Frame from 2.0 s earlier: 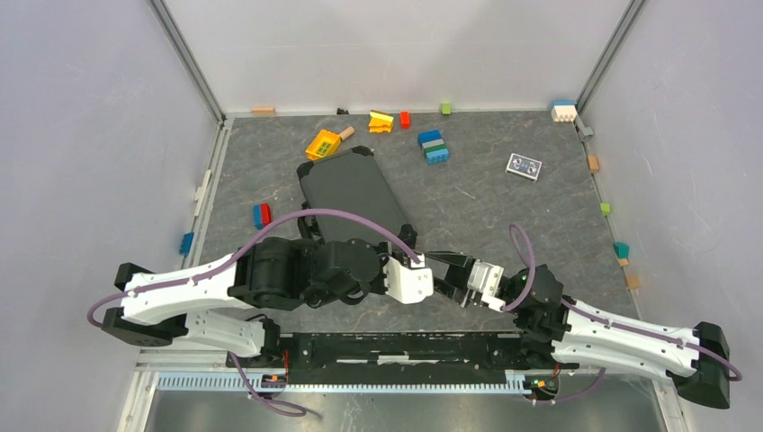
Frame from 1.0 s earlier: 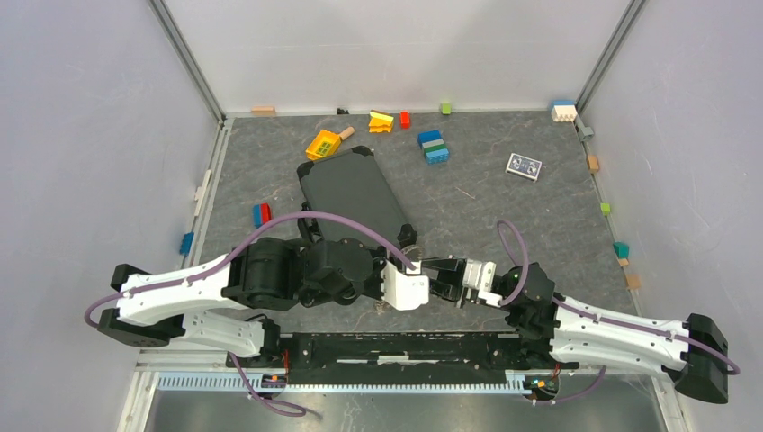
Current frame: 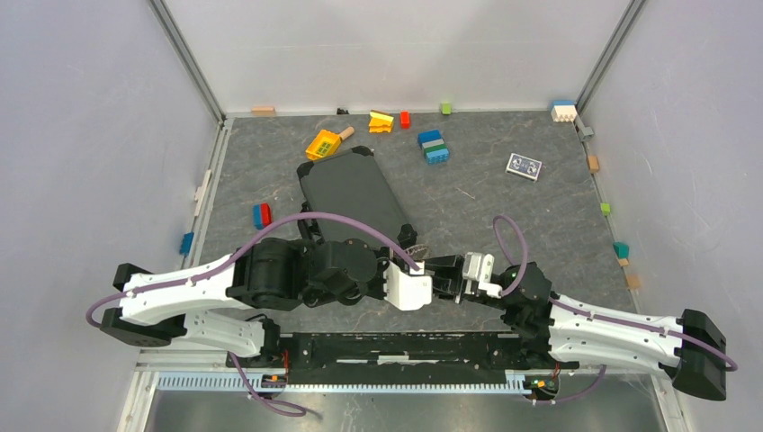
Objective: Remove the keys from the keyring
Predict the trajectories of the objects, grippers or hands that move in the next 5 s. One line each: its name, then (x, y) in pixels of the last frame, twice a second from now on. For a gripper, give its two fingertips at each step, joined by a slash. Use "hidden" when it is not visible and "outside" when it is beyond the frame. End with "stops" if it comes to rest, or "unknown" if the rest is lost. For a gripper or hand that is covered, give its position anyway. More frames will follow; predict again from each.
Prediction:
metal keyring with keys: (412, 261) (399, 272) (397, 276) (405, 268) (410, 263) (409, 263) (408, 263) (410, 263) (408, 268) (402, 274) (404, 266)
robot's left gripper: (394, 258)/(394, 258) (394, 256)/(394, 256) (393, 255)/(393, 255) (392, 253)/(392, 253) (393, 248)/(393, 248) (399, 245)/(399, 245) (404, 245)/(404, 245) (407, 246)/(407, 246) (402, 255)/(402, 255) stops
robot's right gripper: (393, 267)/(394, 261) (394, 263)/(394, 261) (394, 263)/(394, 263) (392, 259)/(392, 259) (396, 248)/(396, 248) (403, 241)/(403, 241) (412, 238)/(412, 238) (418, 237)/(418, 237) (435, 223)/(435, 223) (426, 240)/(429, 235) (401, 272)/(405, 259)

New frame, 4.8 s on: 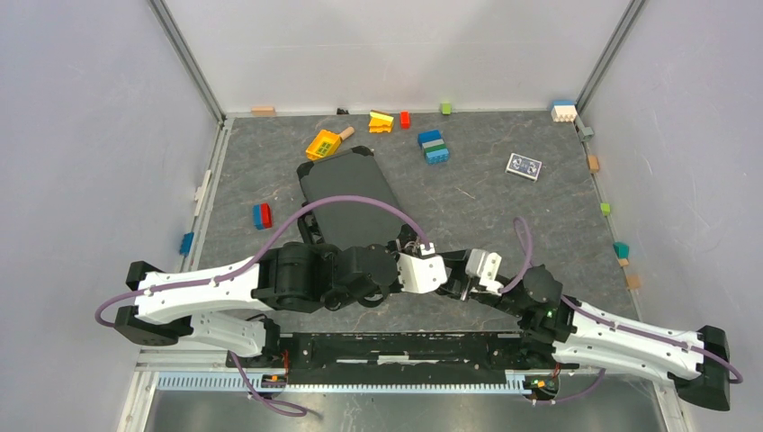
metal keyring with keys: (404, 267) (403, 265) (397, 279) (396, 282) (399, 275) (406, 264) (409, 268) (413, 269) (419, 271) (425, 273) (429, 273)
robot's left gripper: (399, 258)/(399, 258) (398, 258)/(398, 258) (398, 258)/(398, 258) (398, 259)/(398, 259) (398, 259)/(398, 259) (402, 253)/(402, 253) (407, 252)/(407, 252) (409, 252)/(409, 252) (414, 253)/(414, 253) (419, 254)/(419, 254) (423, 257)/(423, 257)
robot's right gripper: (407, 266)/(412, 253) (398, 271)/(402, 260) (399, 270)/(402, 260) (400, 263)/(401, 259) (401, 258)/(401, 258) (407, 249)/(407, 249) (416, 244)/(416, 244) (419, 243)/(419, 243) (424, 242)/(424, 242) (430, 240)/(430, 240) (434, 241)/(434, 241)

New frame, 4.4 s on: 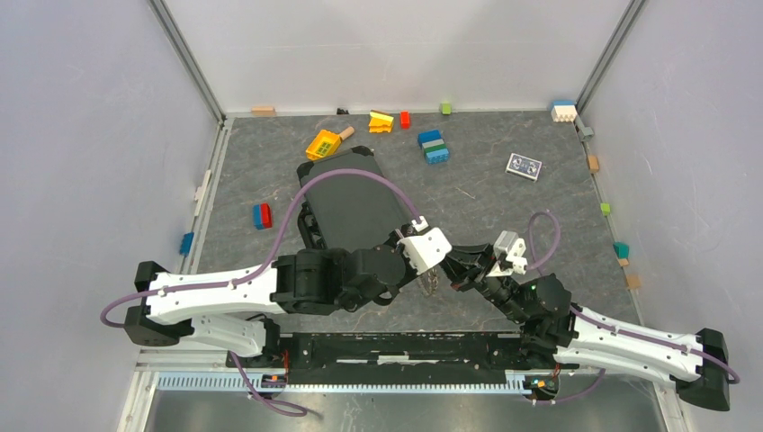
metal keyring with keys: (424, 273) (428, 273) (431, 273) (435, 274) (427, 277) (402, 285) (405, 304) (401, 313) (399, 303) stops
robot's left gripper: (418, 254)/(418, 254) (422, 256)/(422, 256) (424, 256)/(424, 256) (426, 256)/(426, 256) (412, 249)/(412, 249) (403, 253)/(403, 253) (392, 281)/(392, 281) (388, 298)/(388, 298) (389, 291)/(389, 291) (387, 289)/(387, 289) (389, 297)/(389, 297)
robot's right gripper: (429, 240)/(429, 240) (433, 240)/(433, 240) (436, 241)/(436, 241) (439, 243)/(439, 243) (456, 230)/(456, 230) (448, 235)/(450, 234) (416, 287)/(420, 268) (407, 306)/(407, 282) (400, 310)/(399, 281) stops

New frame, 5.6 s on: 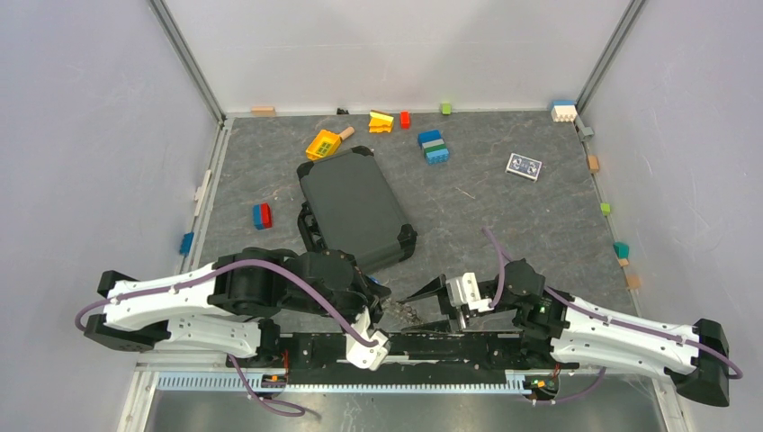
metal keyring with keys: (399, 311) (398, 309) (397, 306) (398, 306) (402, 305) (405, 302) (412, 292) (418, 283) (408, 288) (402, 297) (402, 302)
robot's left gripper: (389, 295)/(389, 295) (391, 295)/(391, 295) (392, 295)/(392, 295) (392, 296)/(392, 296) (392, 297)/(392, 297) (391, 291)/(391, 291) (394, 281)/(394, 281) (402, 281)/(402, 281) (398, 282)/(398, 282) (387, 288)/(387, 288) (386, 287)/(386, 287)
robot's right gripper: (401, 328)/(396, 304) (392, 311)/(391, 283) (389, 311)/(387, 286) (386, 312)/(384, 294) (387, 309)/(386, 300) (389, 305)/(388, 297) (393, 290)/(394, 281) (402, 283)/(404, 275) (403, 290)/(406, 273) (395, 308)/(395, 279) (389, 309)/(388, 283)

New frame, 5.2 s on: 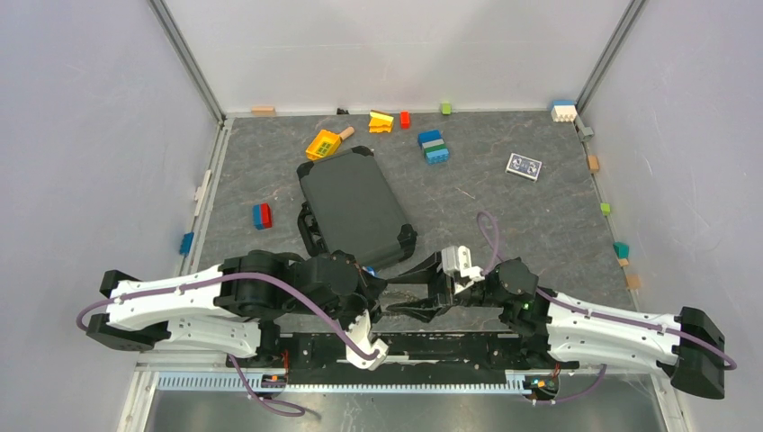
metal keyring with keys: (401, 301) (401, 301) (401, 301) (403, 298) (405, 291) (406, 286) (407, 286) (407, 289) stops
robot's right gripper: (386, 307)/(386, 283) (382, 304)/(381, 288) (382, 301)/(382, 292) (385, 296)/(385, 288) (390, 288)/(391, 280) (391, 285)/(392, 277) (391, 290)/(391, 283) (390, 292)/(390, 282) (390, 300)/(392, 279) (389, 304)/(392, 281) (388, 305)/(389, 284)

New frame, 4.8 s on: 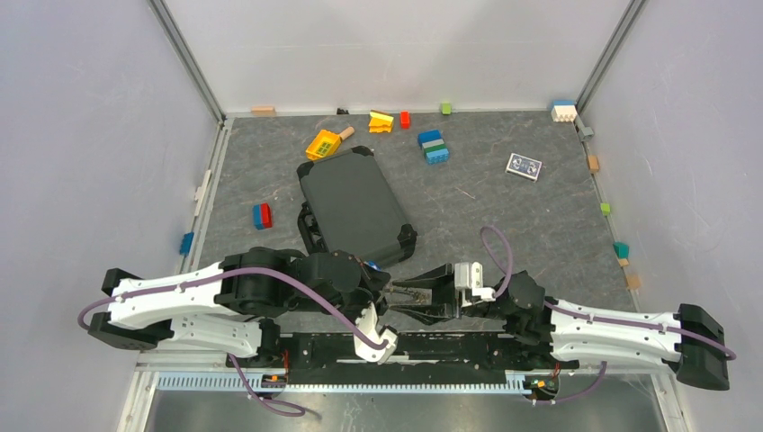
metal keyring with keys: (407, 295) (403, 294) (403, 294) (404, 293) (405, 292) (409, 292) (412, 290) (410, 292) (403, 295) (395, 305) (389, 313)
robot's right gripper: (390, 305)/(391, 284) (386, 305)/(387, 284) (386, 299)/(387, 283) (386, 297)/(387, 287) (388, 296)/(389, 287) (392, 294)/(393, 285) (396, 290)/(398, 282) (397, 293)/(398, 286) (397, 300)/(398, 295) (395, 308)/(398, 284) (397, 290)/(405, 265)

